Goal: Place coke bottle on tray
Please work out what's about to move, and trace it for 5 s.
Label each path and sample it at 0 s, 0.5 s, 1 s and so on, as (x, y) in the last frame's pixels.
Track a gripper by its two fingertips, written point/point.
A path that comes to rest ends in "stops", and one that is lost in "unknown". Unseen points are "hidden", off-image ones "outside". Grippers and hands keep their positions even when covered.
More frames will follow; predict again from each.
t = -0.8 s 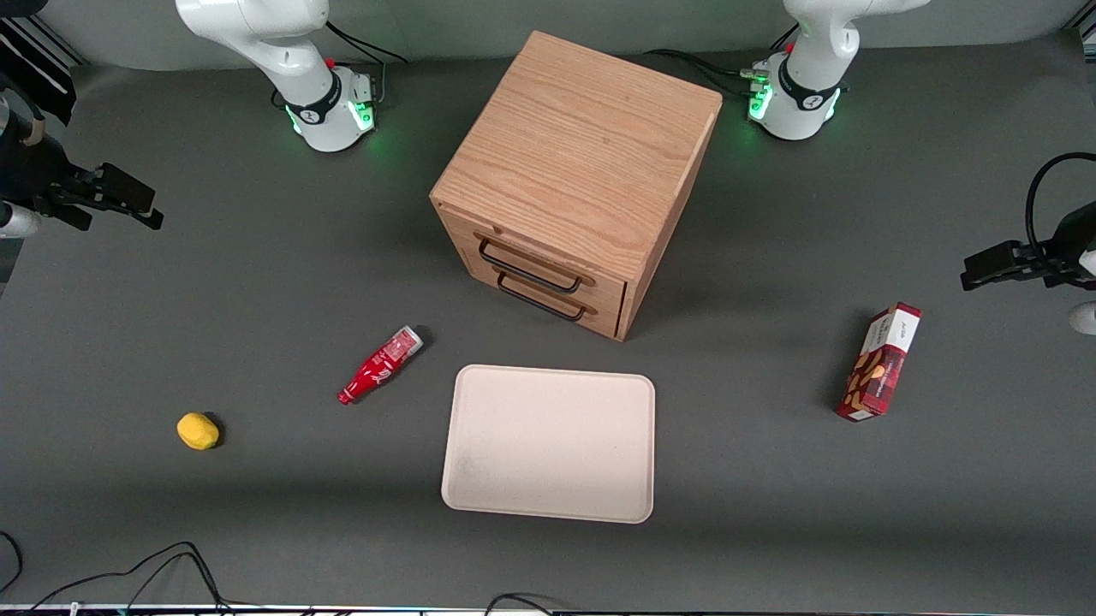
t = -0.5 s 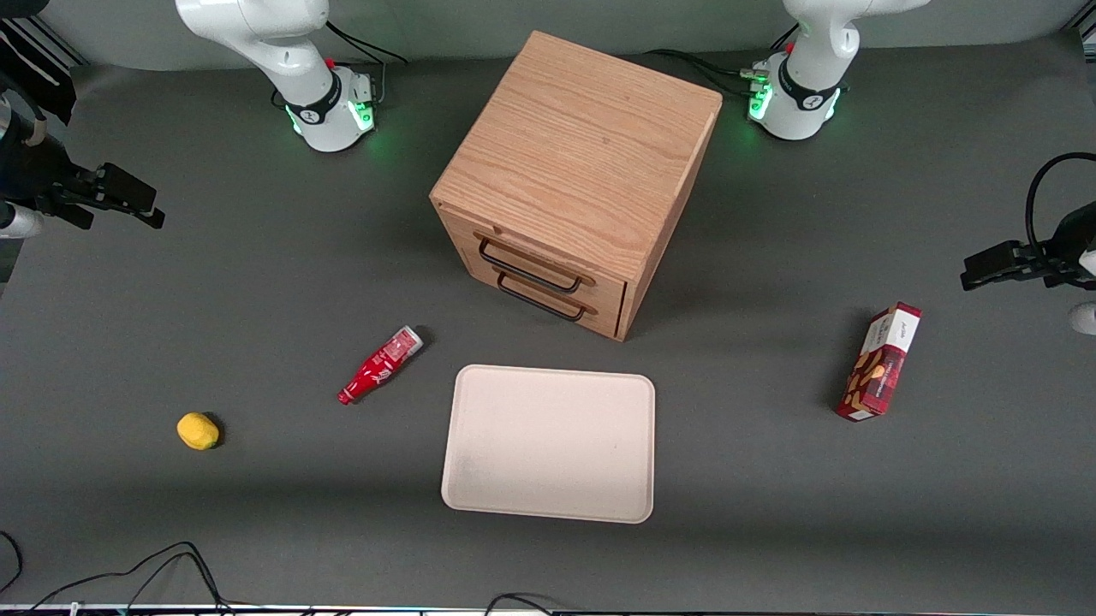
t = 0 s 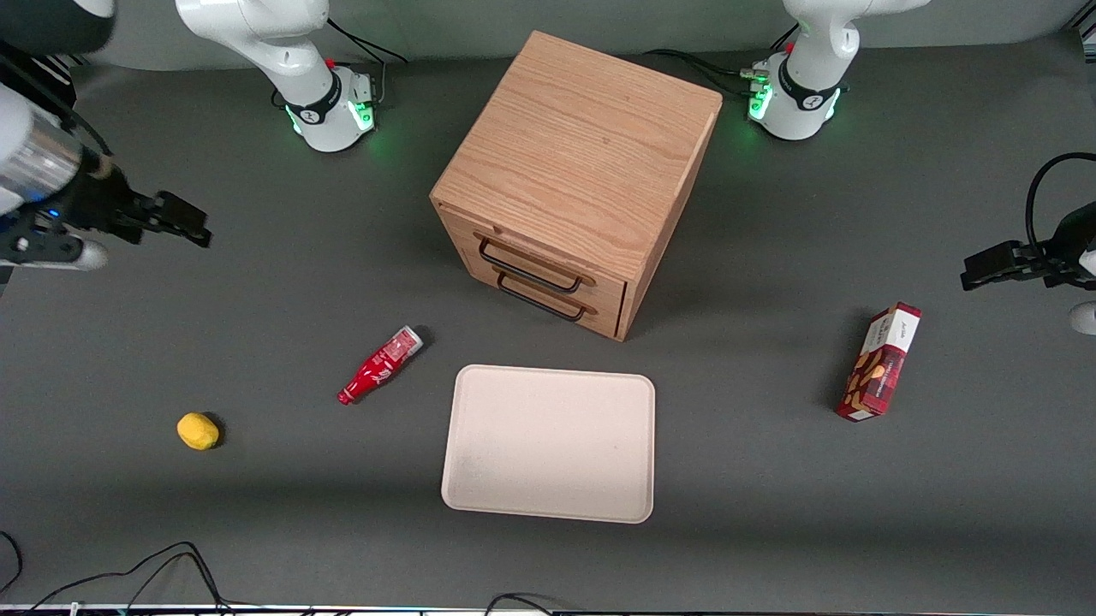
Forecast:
red coke bottle: (382, 363) (382, 363) (382, 363) (382, 363) (382, 363) (381, 365) (365, 378) (374, 402) (416, 434) (457, 447) (470, 454)
gripper: (148, 240)/(210, 243) (265, 301)/(312, 326) (343, 336)/(375, 369) (367, 342)/(394, 375) (378, 343)/(404, 375) (384, 351)/(399, 369) (369, 366)/(386, 385) (331, 376)/(358, 389) (390, 420)/(421, 421) (458, 436)/(484, 436) (465, 444)/(490, 445)

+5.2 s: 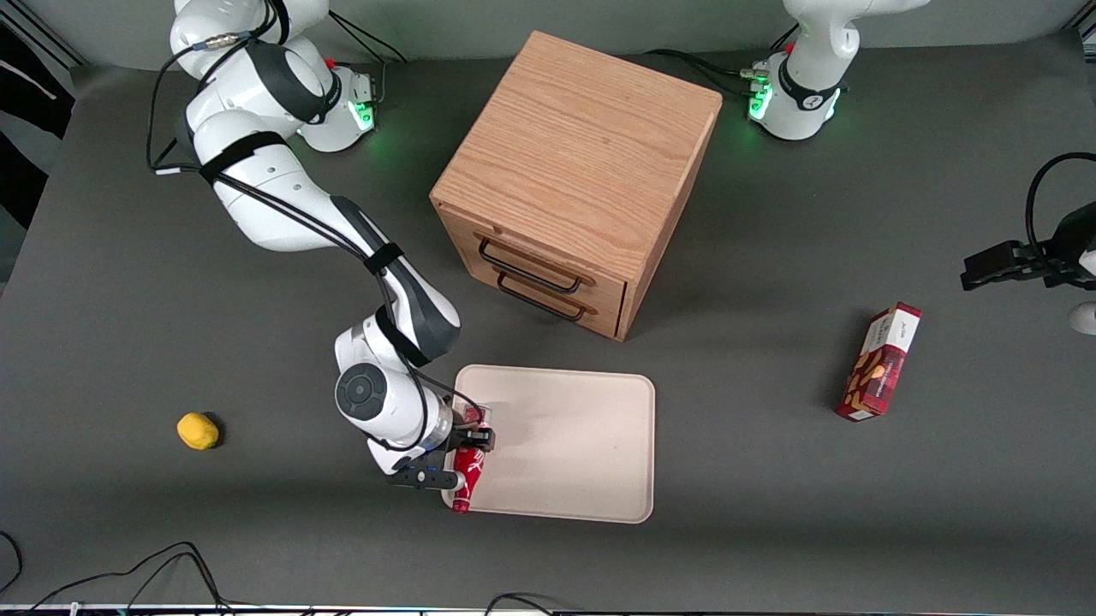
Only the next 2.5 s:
gripper: (463, 446)/(489, 447) (454, 448)/(498, 451) (442, 456)/(488, 460) (320, 445)/(372, 457) (189, 334)/(248, 342) (125, 227)/(188, 231)

